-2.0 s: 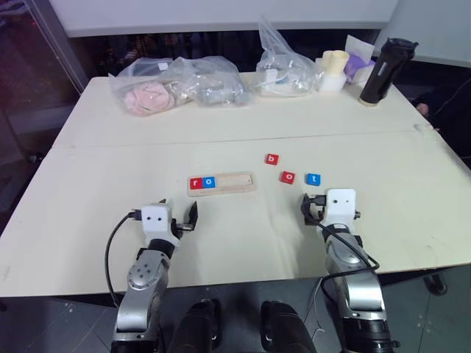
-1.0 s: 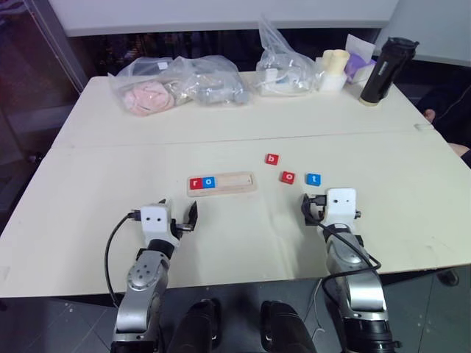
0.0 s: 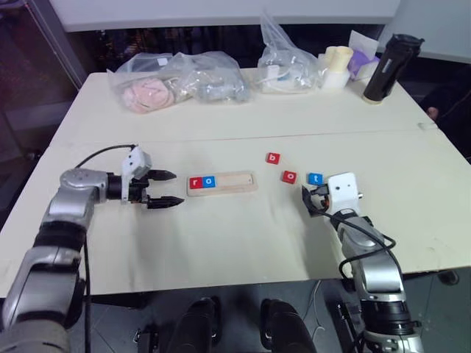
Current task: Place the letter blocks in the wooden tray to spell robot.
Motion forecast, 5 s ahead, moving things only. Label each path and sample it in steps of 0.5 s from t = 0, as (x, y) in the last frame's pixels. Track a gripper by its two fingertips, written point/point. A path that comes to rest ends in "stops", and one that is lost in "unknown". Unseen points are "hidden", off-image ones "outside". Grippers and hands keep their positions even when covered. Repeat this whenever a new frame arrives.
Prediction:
wooden tray: (222, 183) (224, 182) (225, 182) (226, 181) (227, 181) (231, 186) (242, 199) (252, 210) (262, 221) (267, 232) (268, 232)
red letter r block: (196, 182) (199, 181) (199, 181) (200, 180) (201, 181) (205, 185) (215, 196) (224, 207) (232, 218) (236, 229) (237, 229)
blue letter o block: (208, 182) (211, 180) (212, 180) (213, 180) (215, 180) (219, 185) (229, 196) (238, 207) (248, 218) (252, 228) (252, 229)
left gripper: (177, 176)/(185, 200) (192, 175)/(196, 200) (196, 169)/(200, 194) (199, 170)/(204, 195) (200, 172)/(205, 195) (205, 177)/(208, 199) (215, 187)/(216, 210) (223, 198)/(225, 222) (231, 209)/(234, 234) (235, 218)/(238, 246) (235, 219)/(238, 247)
right gripper: (302, 185)/(333, 182) (303, 194)/(335, 191) (303, 197)/(335, 194) (308, 198)/(340, 197) (309, 201)/(341, 199) (309, 200)/(340, 198) (305, 197)/(336, 196) (301, 196)/(333, 194) (297, 195)/(329, 193) stops

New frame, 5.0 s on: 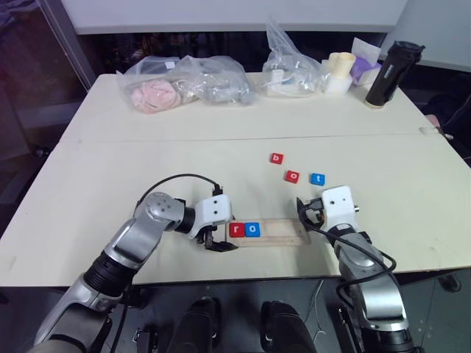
red letter b block: (276, 158) (276, 158) (276, 158) (274, 158) (272, 157) hidden hidden hidden (308, 165) (322, 199) (329, 222)
left gripper: (235, 219)/(238, 247) (237, 218)/(242, 250) (206, 213)/(213, 246) (207, 198)/(216, 229) (218, 196)/(227, 227) (216, 194)/(230, 226) (210, 199)/(223, 230) (208, 198)/(222, 229) (211, 203)/(223, 236) stops
right gripper: (297, 196)/(329, 193) (297, 196)/(329, 193) (302, 195)/(333, 191) (304, 176)/(332, 168) (280, 153)/(306, 148) (249, 149)/(280, 147) (251, 156)/(282, 154) (261, 157)/(276, 157) (293, 168)/(310, 164) (314, 203)/(330, 198) (321, 224)/(338, 218)

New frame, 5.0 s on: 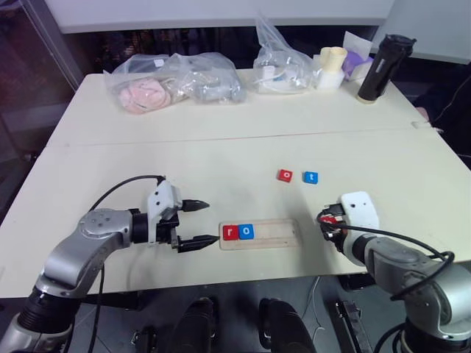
red letter b block: (329, 222) (327, 227) (330, 228) (329, 227) (323, 228) (288, 225) (274, 229) (267, 229) stops
left gripper: (210, 205)/(220, 238) (212, 204)/(222, 237) (211, 204)/(222, 238) (207, 213)/(218, 246) (205, 214)/(216, 246) (205, 214)/(216, 246) (212, 206)/(224, 239) (213, 211)/(225, 244) (213, 212)/(224, 246) (212, 210)/(223, 244) (211, 208)/(223, 242)
right gripper: (321, 224)/(338, 218) (313, 224)/(341, 201) (338, 252)/(339, 217) (330, 244)/(331, 211) (323, 236)/(322, 220) (288, 233)/(287, 216) (273, 238)/(273, 220) (265, 237)/(265, 220) (265, 233)/(267, 215) (264, 209)/(271, 185) (263, 185)/(276, 155)

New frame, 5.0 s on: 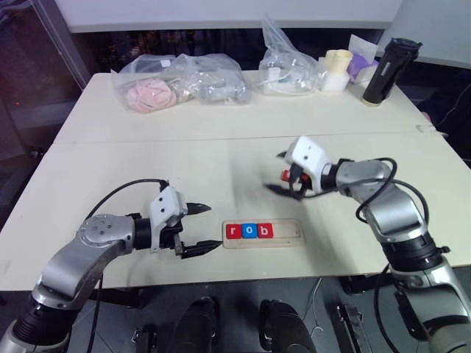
red letter o block: (288, 176) (288, 176) (282, 175) (279, 172) (310, 179) (328, 217) (334, 227) (334, 227) (338, 229) (318, 221) (291, 227)
left gripper: (211, 208)/(223, 242) (213, 207)/(225, 240) (210, 209)/(222, 242) (210, 210)/(223, 243) (211, 208)/(224, 240) (212, 203)/(222, 237) (215, 202)/(224, 235) (217, 199)/(227, 232) (216, 200)/(227, 234) (216, 201)/(226, 235) (215, 204)/(226, 237)
right gripper: (263, 185)/(276, 155) (277, 172)/(304, 165) (269, 174)/(297, 170) (270, 175)/(287, 172) (303, 185)/(319, 176) (318, 222)/(338, 210) (321, 238)/(330, 211) (325, 242)/(322, 208) (333, 240)/(329, 209) (316, 230)/(315, 215) (290, 236)/(289, 219)

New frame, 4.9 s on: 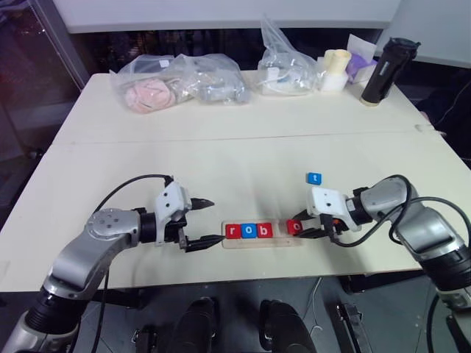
red letter o block: (294, 227) (280, 229) (280, 230) (279, 229) (278, 225) stops
blue letter t block: (314, 178) (314, 178) (314, 178) (313, 178) (313, 178) (313, 178) (313, 177) (308, 176) (313, 176) (320, 198) (327, 219)
right gripper: (293, 235)/(292, 218) (277, 238)/(277, 221) (278, 241)/(276, 218) (278, 241)/(276, 208) (281, 226)/(283, 197) (296, 196)/(311, 177) (308, 173)/(334, 165) (297, 176)/(325, 172) (306, 179)/(322, 175) (314, 202)/(331, 187) (321, 226)/(341, 199)

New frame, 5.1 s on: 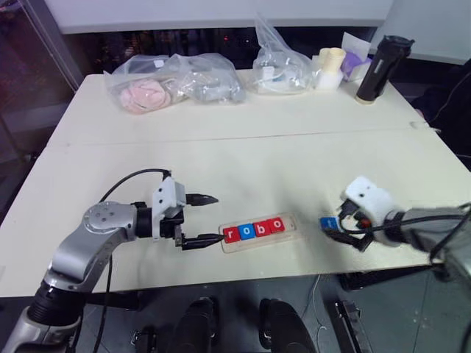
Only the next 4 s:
blue letter t block: (329, 224) (329, 224) (330, 223) (302, 219) (295, 223) (291, 224) stops
left gripper: (219, 201)/(226, 236) (218, 196)/(224, 232) (218, 197)/(226, 233) (218, 197)/(227, 232) (216, 196)/(226, 231) (215, 196)/(226, 231) (215, 196)/(225, 231) (215, 195)/(226, 229) (216, 193)/(227, 227)
right gripper: (322, 230)/(343, 201) (326, 239)/(326, 207) (326, 231)/(325, 215) (300, 227)/(297, 211) (292, 231)/(289, 214) (287, 233)/(285, 216) (287, 232)/(284, 215) (287, 233)/(282, 213) (286, 238)/(279, 204)

